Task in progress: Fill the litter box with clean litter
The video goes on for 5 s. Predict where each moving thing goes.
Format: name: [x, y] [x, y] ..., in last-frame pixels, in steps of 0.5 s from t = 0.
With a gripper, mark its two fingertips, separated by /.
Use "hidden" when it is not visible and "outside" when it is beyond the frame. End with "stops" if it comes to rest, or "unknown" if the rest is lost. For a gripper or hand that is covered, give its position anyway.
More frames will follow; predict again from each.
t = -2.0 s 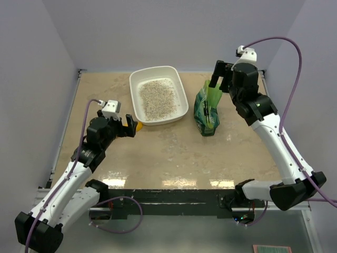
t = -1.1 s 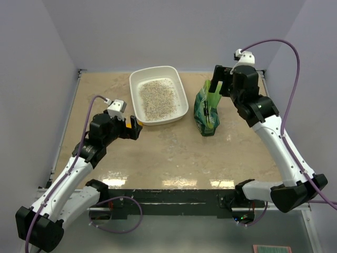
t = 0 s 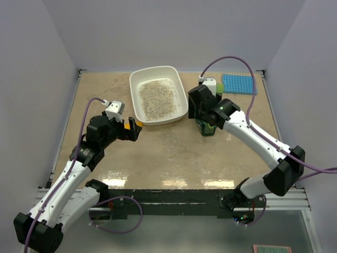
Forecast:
black bag clip: hidden hidden hidden hidden [224, 128] [237, 129] [237, 130] [240, 132] stops
robot's left gripper: [123, 123]/[140, 127] [123, 123]/[140, 127] [123, 123]/[140, 127] [123, 123]/[141, 128] [123, 123]/[140, 127] [123, 123]/[141, 128] [126, 124]/[143, 129] [127, 125]/[144, 130] [128, 126]/[145, 131] stops
robot's right gripper: [195, 112]/[212, 111] [201, 111]/[211, 111] [208, 112]/[208, 112] [215, 107]/[216, 107] [225, 122]/[226, 123] [239, 126]/[239, 126] [237, 127]/[239, 129] [235, 112]/[246, 119] [221, 96]/[232, 101] [213, 95]/[225, 98] [214, 94]/[215, 94]

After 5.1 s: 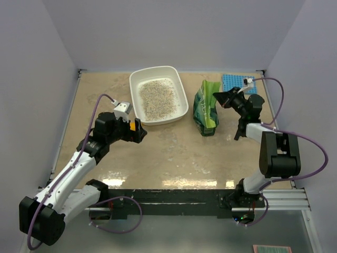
white litter box: [158, 95] [158, 95] [155, 96] [152, 96] stops
green litter bag: [206, 108] [205, 108] [201, 115] [197, 135] [185, 148] [171, 144] [172, 147] [173, 153] stops
orange plastic scoop: [122, 132] [122, 132] [120, 133] [116, 134] [116, 134] [116, 134] [116, 134] [116, 134] [116, 134] [116, 134] [113, 134]
robot's left gripper: [130, 127]/[146, 132] [130, 128]/[146, 132] [129, 126]/[145, 131] [129, 124]/[145, 130] [134, 123]/[148, 131] [131, 122]/[146, 132] [125, 122]/[142, 130] [111, 123]/[131, 126] [107, 132]/[126, 133] [100, 135]/[119, 138] [100, 141]/[116, 143]
robot's right gripper: [214, 93]/[214, 93] [215, 83]/[215, 83] [202, 91]/[202, 91] [204, 111]/[204, 111] [172, 123]/[172, 123] [161, 120]/[161, 120] [165, 125]/[165, 125] [164, 130]/[169, 116] [178, 117]/[187, 99] [182, 129]/[190, 112] [184, 137]/[191, 119]

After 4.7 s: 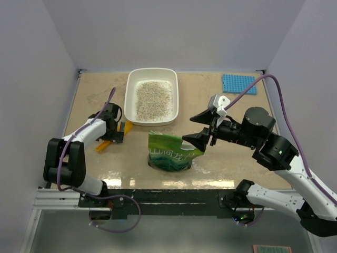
orange plastic scoop: [116, 134] [110, 134] [107, 134] [116, 99] [135, 94] [140, 95] [143, 95] [145, 94] [173, 94] [186, 95] [183, 98]
robot's left gripper: [98, 140]/[116, 143] [107, 140]/[110, 141] [104, 141]/[107, 142] [111, 107]/[115, 107] [140, 105]/[141, 107] [146, 108]/[147, 110] [148, 109]/[148, 111] [148, 108]/[148, 110] [146, 103]/[150, 113] [143, 83]/[153, 89] [146, 88]/[156, 94]
robot's right gripper: [183, 136]/[190, 119] [184, 136]/[191, 119] [181, 135]/[189, 119] [181, 120]/[192, 107] [177, 121]/[185, 103] [146, 108]/[153, 93] [145, 102]/[150, 86] [139, 97]/[139, 97] [161, 85]/[161, 85] [184, 106]/[184, 106] [189, 100]/[189, 100]

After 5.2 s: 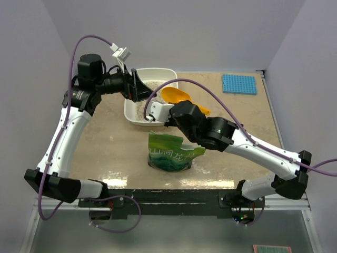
orange plastic scoop: [182, 99] [175, 98] [169, 97] [168, 101] [168, 102] [168, 106] [166, 105] stops
robot's left gripper: [146, 88]/[156, 94] [148, 90]/[156, 97] [150, 89]/[157, 97] [153, 92]/[155, 93] [153, 94]/[153, 94] [149, 97]/[149, 97] [147, 95]/[148, 96] [143, 96]/[143, 96] stops
robot's right gripper: [179, 104]/[179, 104] [172, 102]/[172, 101] [165, 103]/[165, 103] [164, 106]/[164, 106] [164, 110]/[171, 96] [193, 94]/[214, 83] [192, 83]/[202, 80] [203, 101]/[205, 93] [190, 113]/[190, 104] [187, 112]/[187, 105] [184, 111]/[184, 106]

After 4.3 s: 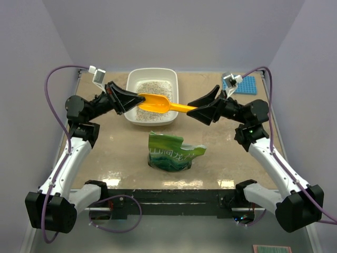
green litter bag: [173, 153] [173, 153] [173, 153] [173, 153] [173, 153] [173, 153] [169, 145] [163, 134] [158, 127] [158, 137] [157, 137]
orange plastic scoop: [166, 104] [166, 104] [165, 104] [172, 104] [185, 106] [197, 107] [201, 114] [206, 121] [210, 128] [202, 131] [197, 133]
robot's left gripper: [144, 97]/[144, 97] [144, 97]/[144, 97] [144, 96]/[144, 96] [142, 94]/[146, 103] [145, 120]/[148, 137] [150, 129]/[153, 146] [164, 133]/[163, 144] [165, 126]/[165, 126] [155, 117]/[155, 117] [152, 134]/[152, 134] [152, 133]/[152, 133]
robot's right gripper: [188, 113]/[188, 105] [185, 112]/[185, 106] [184, 108]/[184, 106] [183, 105]/[184, 103] [206, 95]/[209, 92] [208, 110]/[211, 107] [214, 118]/[217, 115] [220, 126]/[224, 124] [220, 129]/[224, 128] [210, 129]/[213, 128] [207, 130]/[210, 129]

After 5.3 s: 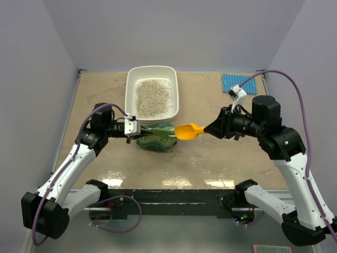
orange plastic scoop: [196, 131] [191, 129] [189, 134] [188, 136] [185, 133] [181, 130] [178, 130] [178, 132] [178, 135] [175, 131] [168, 131]
robot's right gripper: [205, 128]/[208, 127] [200, 125]/[203, 123] [198, 131]/[201, 128] [196, 137]/[199, 133] [187, 133]/[188, 128] [180, 129]/[181, 123] [179, 132]/[180, 127] [184, 128]/[187, 125] [189, 135]/[192, 133] [185, 129]/[189, 127] [175, 132]/[179, 131]

